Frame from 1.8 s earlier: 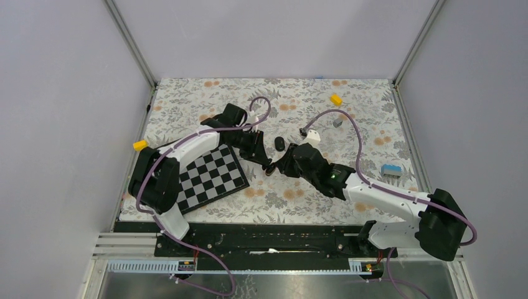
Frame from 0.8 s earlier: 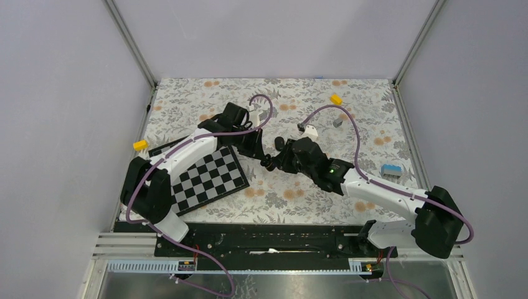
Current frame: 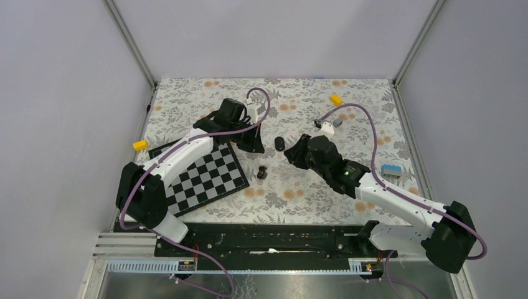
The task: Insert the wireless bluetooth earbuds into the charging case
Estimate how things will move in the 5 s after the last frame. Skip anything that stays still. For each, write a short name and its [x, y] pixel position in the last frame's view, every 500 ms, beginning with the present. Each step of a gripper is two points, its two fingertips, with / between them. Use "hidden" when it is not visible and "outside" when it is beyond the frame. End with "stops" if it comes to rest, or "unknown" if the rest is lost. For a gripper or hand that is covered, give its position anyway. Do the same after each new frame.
robot's left gripper: [264, 151]/[264, 151] [265, 158]/[265, 158] [257, 164]/[260, 165] [255, 172]/[259, 173] [262, 174]/[266, 175] [257, 173]/[260, 173] [256, 176]/[259, 176] [257, 179]/[260, 179] [257, 177]/[260, 177] stops
robot's right gripper: [286, 152]/[290, 153] [295, 157]/[299, 158] [298, 160]/[302, 161] [315, 169]/[318, 169] [310, 170]/[322, 173] [278, 168]/[290, 169] [266, 176]/[274, 178] [264, 179]/[271, 181] [263, 178]/[271, 181] [265, 178]/[275, 181] [268, 179]/[275, 181]

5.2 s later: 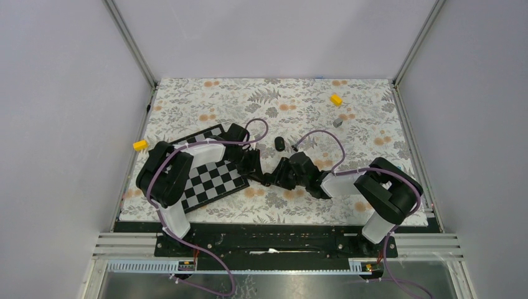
black earbud charging case: [266, 178] [266, 178] [268, 178] [269, 177] [267, 174] [266, 174] [266, 173] [267, 171] stops
robot's left gripper: [261, 180]/[264, 180] [261, 181]/[264, 181] [261, 181]/[264, 181] [260, 183]/[263, 182] [259, 180]/[262, 180] [258, 168]/[261, 168] [261, 170]/[264, 170] [263, 170]/[266, 169] [263, 170]/[265, 169] [261, 167]/[264, 166] [260, 162]/[263, 161]

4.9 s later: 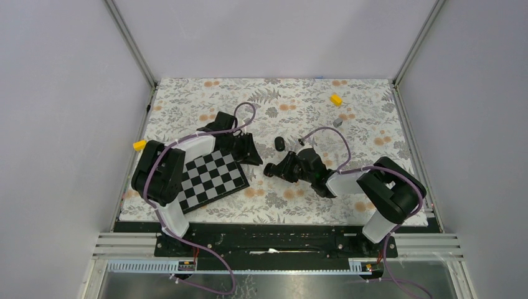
black earbud charging case: [270, 169] [269, 165] [267, 166] [266, 164] [265, 163] [264, 158] [264, 154] stops
robot's left gripper: [260, 164]/[263, 163] [260, 164]/[263, 160] [263, 161]/[265, 157] [262, 163]/[265, 159] [263, 164]/[265, 161] [264, 159]/[265, 156] [264, 154]/[264, 151] [266, 155]/[265, 152] [264, 154]/[263, 151] stops
robot's right gripper: [271, 171]/[273, 172] [271, 165]/[273, 166] [269, 167]/[271, 168] [268, 165]/[270, 166] [266, 164]/[268, 165] [265, 160]/[266, 161] [263, 155]/[265, 157] [266, 155]/[268, 158] [271, 158]/[274, 161] [273, 157]/[275, 160] [274, 154]/[277, 157]

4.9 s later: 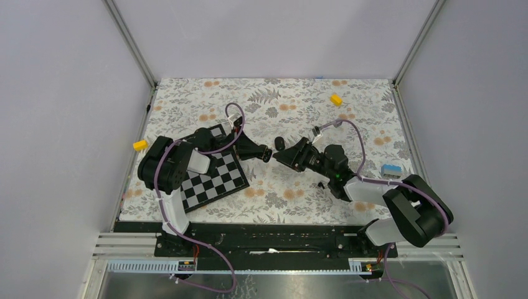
black earbud charging case: [266, 154] [265, 153] [272, 154] [274, 160] [278, 156] [281, 143] [281, 142] [281, 142] [280, 144] [278, 145] [285, 151]
robot's left gripper: [264, 152]/[263, 149] [264, 151]/[263, 148] [273, 156]/[273, 153] [273, 159]/[275, 158] [276, 154]/[277, 152] [278, 139]/[277, 137] [279, 139]/[278, 136] [279, 139]/[278, 136] [279, 138]/[278, 136] [278, 140]/[272, 125] [262, 129]/[256, 115]
robot's right gripper: [274, 154]/[277, 157] [274, 152]/[278, 154] [285, 149]/[296, 145] [301, 151]/[315, 150] [301, 155]/[309, 156] [296, 144]/[297, 144] [285, 146]/[284, 147] [281, 144]/[281, 144] [281, 143]/[281, 144] [280, 146]/[280, 146] [285, 148]/[287, 148]

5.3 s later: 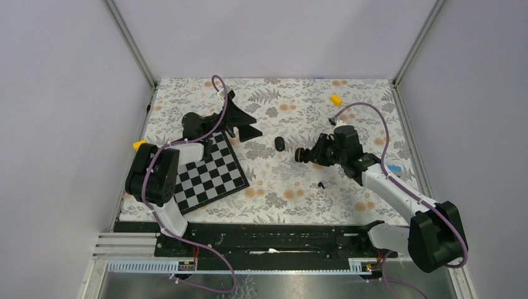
black earbud charging case: [301, 154] [327, 160] [341, 160] [343, 162] [345, 164] [346, 165] [346, 165] [343, 166] [330, 168] [321, 167] [316, 169]
robot's left gripper: [263, 132]/[257, 120] [290, 154]/[300, 152] [292, 187]/[309, 190] [311, 187]/[318, 189] [315, 186]/[323, 189] [319, 183]/[325, 184] [320, 183]/[322, 184] [314, 177]/[315, 177] [298, 153]/[299, 154] [309, 156]/[310, 157] [313, 156]/[314, 158]
robot's right gripper: [306, 156]/[308, 156] [332, 162]/[334, 162] [346, 162]/[349, 163] [349, 163]/[351, 164] [351, 167]/[353, 168] [352, 168]/[354, 169] [352, 168]/[354, 169] [350, 168]/[352, 169] [334, 169]/[336, 170] [325, 167]/[327, 168] [321, 171]/[323, 172]

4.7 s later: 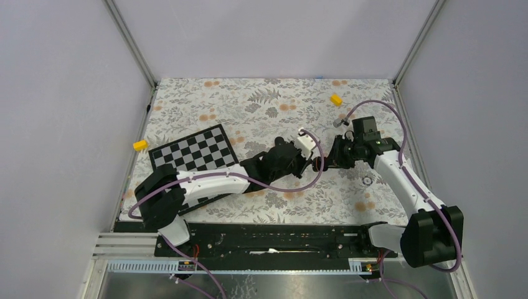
black earbud charging case: [318, 164] [314, 174] [311, 184] [311, 185] [310, 185] [309, 184] [308, 183] stops
robot's left gripper: [309, 159]/[311, 160] [315, 158]/[316, 159] [313, 168]/[314, 170] [313, 169]/[314, 173] [310, 167]/[311, 170] [283, 151]/[289, 155] [250, 157]/[263, 162] [251, 171]/[265, 177] [267, 166]/[280, 170] [268, 152]/[282, 155] [267, 162]/[280, 164]
robot's right gripper: [324, 165]/[326, 165] [321, 176]/[323, 176] [317, 183]/[319, 184] [317, 184]/[319, 185] [315, 186]/[317, 187] [314, 183]/[316, 183] [313, 183]/[315, 184] stops

